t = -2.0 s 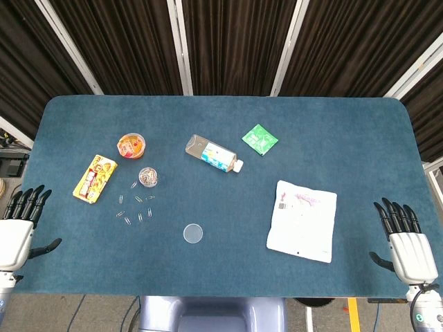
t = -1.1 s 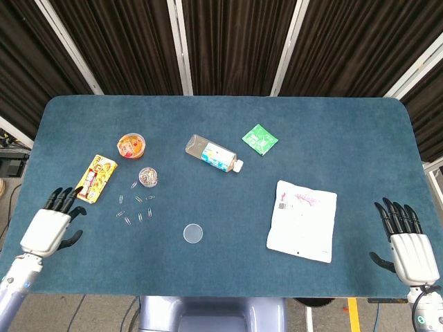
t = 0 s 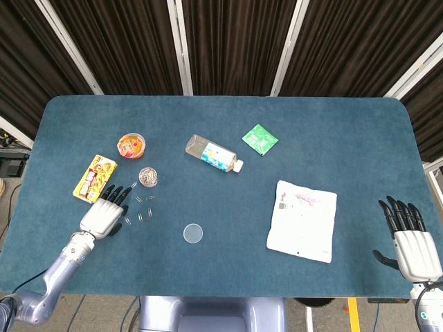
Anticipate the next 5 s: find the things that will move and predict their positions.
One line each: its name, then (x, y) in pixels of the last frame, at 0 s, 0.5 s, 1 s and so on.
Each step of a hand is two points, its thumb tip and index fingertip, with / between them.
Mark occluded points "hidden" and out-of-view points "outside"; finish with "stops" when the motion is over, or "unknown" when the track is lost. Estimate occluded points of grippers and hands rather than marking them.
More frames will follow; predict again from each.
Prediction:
silver paper clip: (127, 221) (127, 221) (127, 221) (128, 221) (129, 221) (127, 211) (128, 191) (138, 177) (144, 177) (147, 177) hidden
left robot hand: (120, 224)/(125, 214) (124, 225)/(127, 215) (127, 224)/(130, 216) (128, 224)/(130, 218) (129, 223)/(130, 219) (128, 213)/(129, 208) (129, 194)/(130, 189) (138, 180)/(139, 175) (143, 180)/(145, 169) (145, 183)/(147, 171) (142, 197)/(143, 186)

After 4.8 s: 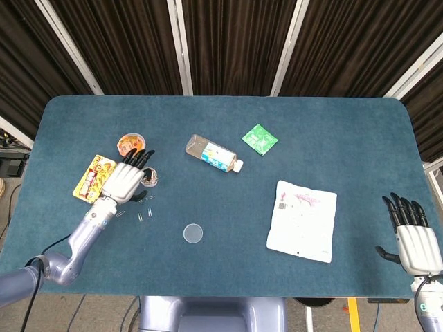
left robot hand: (147, 192)/(148, 179) (135, 206)/(136, 195) (131, 207)/(133, 198) (130, 206)/(132, 197) (133, 204)/(136, 196) (136, 203)/(138, 196) stops
right robot hand: (376, 247)/(383, 196) (377, 249)/(384, 199) (377, 249)/(384, 199) (376, 249)/(383, 199) (375, 249)/(382, 199) (374, 250)/(380, 200) (373, 251)/(378, 200) (372, 252)/(377, 201) (371, 252)/(375, 201) stops

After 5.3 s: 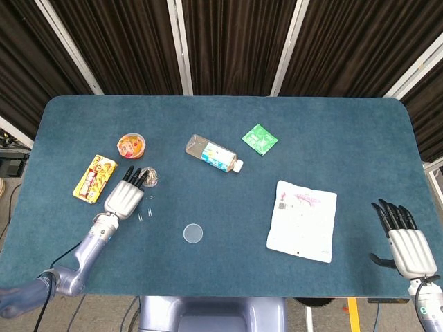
left robot hand: (137, 201)/(138, 196) (136, 201)/(138, 196) (132, 194)/(134, 189) (134, 183)/(135, 177) (143, 178)/(144, 173) (142, 180)/(145, 172) (135, 190)/(139, 180) (131, 206)/(134, 196) (134, 216)/(137, 208) (140, 220)/(144, 213) (141, 220)/(144, 214)

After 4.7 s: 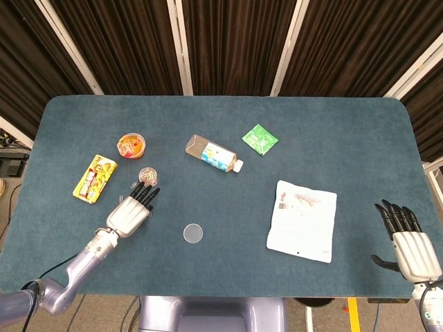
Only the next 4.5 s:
left robot hand: (141, 220)/(145, 213) (141, 220)/(144, 214) (141, 220)/(144, 215) (140, 221)/(142, 216) (139, 221)/(141, 216) (137, 211)/(139, 206) (135, 192)/(136, 187) (138, 181)/(140, 176) (143, 178)/(145, 170) (141, 176)/(143, 161)

